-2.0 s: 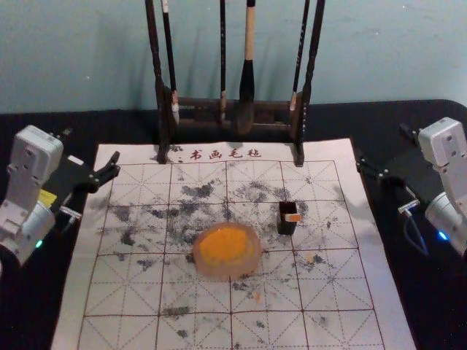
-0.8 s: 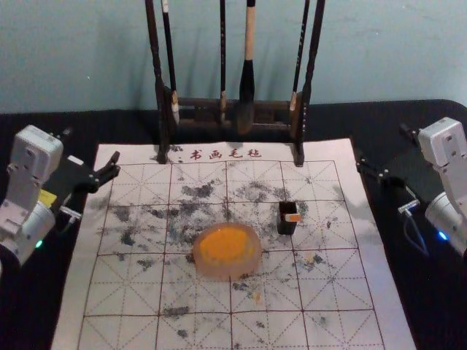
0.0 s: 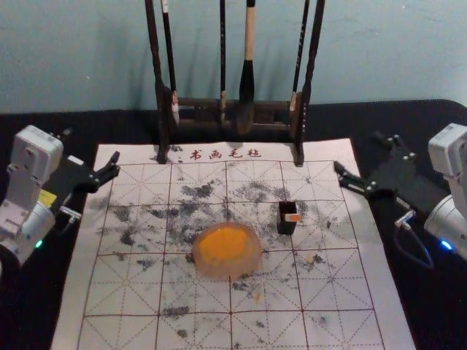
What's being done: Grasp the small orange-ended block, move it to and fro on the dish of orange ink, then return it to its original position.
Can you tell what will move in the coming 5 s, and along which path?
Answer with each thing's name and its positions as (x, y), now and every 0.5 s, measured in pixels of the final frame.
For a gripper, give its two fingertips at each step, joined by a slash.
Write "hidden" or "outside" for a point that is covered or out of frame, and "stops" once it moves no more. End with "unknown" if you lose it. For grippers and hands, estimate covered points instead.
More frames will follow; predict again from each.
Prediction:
robot's right gripper: (337, 162)/(375, 133) (301, 218)/(319, 173) (291, 243)/(298, 194) (284, 234)/(292, 186) (281, 230)/(289, 183) (281, 238)/(288, 190) (282, 239)/(289, 191) (281, 237)/(288, 193) (283, 226)/(286, 204) (286, 218)/(287, 210) (286, 211)/(287, 203)

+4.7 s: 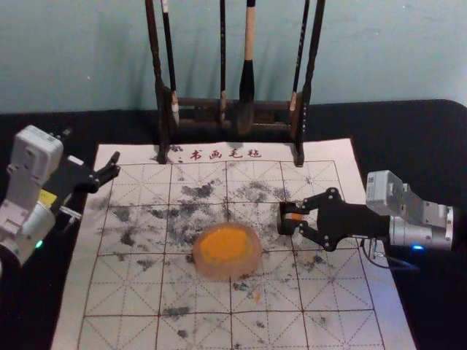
small orange ink block: (293, 219) (293, 207) (294, 195) (293, 185) (287, 176) (261, 177) (247, 201) (233, 224) (231, 224) stops
robot's right gripper: (286, 218)/(287, 210) (287, 203)/(288, 195) (289, 190)/(291, 182) (290, 186)/(292, 179) (287, 169)/(289, 162) (254, 163)/(255, 156) (226, 189)/(226, 182) (226, 214)/(226, 207) (223, 214)/(223, 207) stops

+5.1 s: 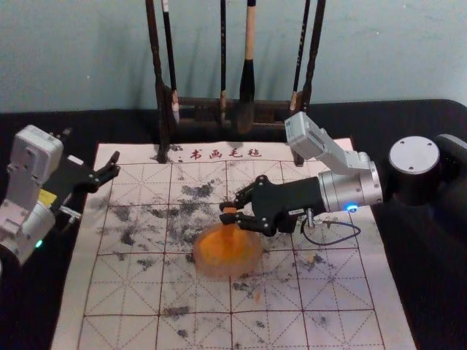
small orange ink block: (229, 225) (235, 226) (238, 229) (230, 239) (220, 244) (215, 239) (220, 231) (227, 227) (232, 225) (237, 227) (241, 231)
robot's right gripper: (221, 215)/(221, 208) (226, 215)/(226, 208) (233, 220)/(233, 212) (225, 231)/(225, 223) (213, 235)/(212, 227) (207, 230)/(206, 222) (210, 220)/(210, 212) (220, 217)/(220, 210) (228, 216)/(228, 208) (232, 217)/(232, 209) (237, 222)/(237, 214)

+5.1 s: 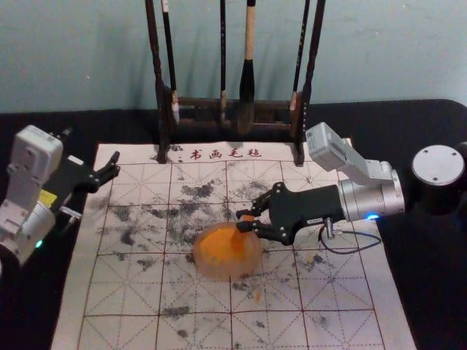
small orange ink block: (242, 232) (240, 240) (229, 244) (221, 244) (219, 242) (218, 237) (221, 230) (228, 228) (236, 227) (241, 228) (240, 233)
robot's right gripper: (237, 223)/(237, 215) (235, 232)/(234, 224) (223, 235)/(223, 227) (215, 236)/(214, 228) (214, 235)/(213, 227) (214, 229)/(213, 221) (218, 222)/(217, 214) (224, 220)/(224, 212) (232, 220)/(231, 212) (236, 221)/(235, 213) (236, 227)/(235, 219)

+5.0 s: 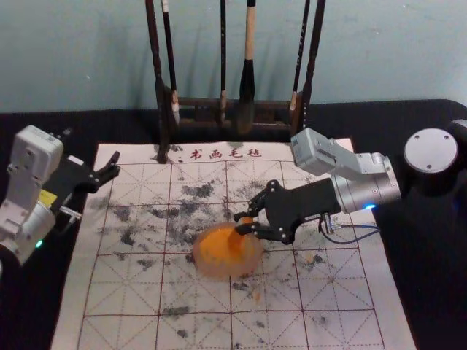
small orange ink block: (240, 233) (238, 242) (230, 245) (222, 243) (221, 235) (229, 231) (235, 228) (243, 218) (269, 200) (292, 197) (299, 199)
robot's right gripper: (236, 227)/(235, 219) (233, 236)/(231, 228) (226, 241)/(224, 233) (217, 238)/(215, 230) (215, 229)/(213, 221) (221, 224)/(220, 216) (231, 222)/(230, 214) (235, 212)/(233, 204) (262, 193)/(261, 185) (290, 192)/(290, 183) (294, 197)/(294, 188)

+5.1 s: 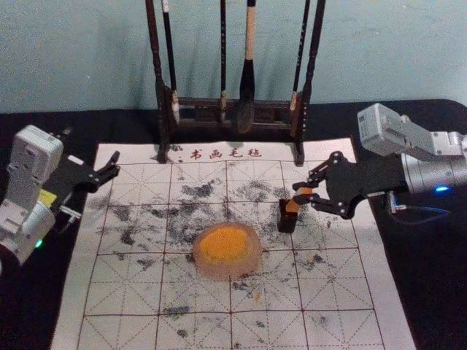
small orange ink block: (299, 200) (296, 201) (295, 204) (291, 211) (291, 214) stops
robot's right gripper: (294, 197)/(294, 188) (292, 197)/(291, 188) (290, 201)/(290, 193) (286, 208)/(286, 200) (286, 209)/(285, 201) (285, 218)/(283, 191) (286, 228)/(283, 180) (283, 157)/(308, 114) (320, 150)/(360, 129) (324, 163)/(364, 148) (324, 162)/(365, 147)

